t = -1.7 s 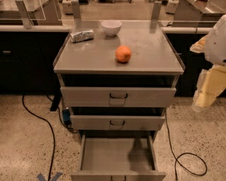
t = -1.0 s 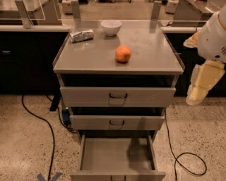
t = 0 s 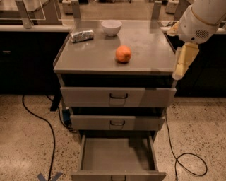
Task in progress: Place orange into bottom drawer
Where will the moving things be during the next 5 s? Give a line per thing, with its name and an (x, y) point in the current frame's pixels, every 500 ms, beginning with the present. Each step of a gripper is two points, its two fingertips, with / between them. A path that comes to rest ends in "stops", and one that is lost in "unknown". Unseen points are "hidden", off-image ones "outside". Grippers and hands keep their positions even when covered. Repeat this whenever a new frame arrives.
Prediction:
robot gripper: (176, 78)/(167, 33) (162, 69)/(153, 29) (152, 66)/(143, 28) (144, 65)/(135, 29) (136, 65)/(127, 29) (131, 63)/(122, 29) (127, 63)/(118, 32) (127, 65)/(118, 35) (127, 66)/(118, 37) (127, 67)/(118, 38) (127, 68)/(119, 40)

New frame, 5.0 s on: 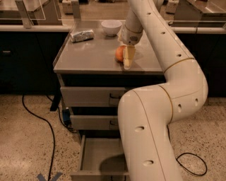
orange: (123, 54) (123, 54) (123, 54) (123, 53) (121, 51) (120, 46) (122, 37) (126, 30) (132, 48) (142, 73) (146, 85)
robot gripper: (127, 68)/(119, 40) (125, 67)/(119, 43) (123, 66)/(119, 46) (121, 64)/(118, 47) (119, 61)/(115, 44) (118, 57)/(113, 40) (121, 50)/(114, 30) (124, 47)/(117, 23) (130, 65)/(122, 39) (139, 88)/(132, 64) (143, 99)/(137, 77)

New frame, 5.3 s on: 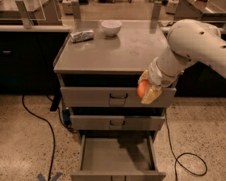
orange: (147, 89) (146, 92) (142, 104) (136, 121) (131, 131) (126, 138) (121, 145) (120, 146) (120, 147) (120, 149) (120, 151)
robot gripper: (144, 103)/(139, 82) (143, 105)/(138, 84) (139, 117)/(135, 96) (132, 133)/(130, 113) (126, 144)/(125, 123) (121, 150)/(121, 130) (117, 157)/(117, 137) (115, 157)/(117, 138) (115, 157)/(118, 140) (114, 157)/(118, 143) (114, 158)/(118, 146)

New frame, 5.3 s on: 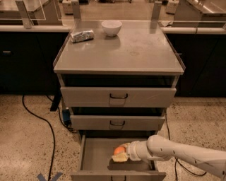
orange: (120, 153) (118, 154) (116, 154) (115, 155) (114, 155) (113, 159) (113, 162) (113, 162) (113, 158) stops
robot gripper: (113, 159)/(118, 147) (111, 160)/(116, 148) (110, 160)/(115, 149) (108, 160)/(113, 149) (107, 159)/(113, 150) (107, 163)/(112, 153) (107, 165)/(112, 156) (107, 165)/(112, 156) (107, 161)/(112, 153) (106, 160)/(111, 153) (106, 159)/(111, 152)

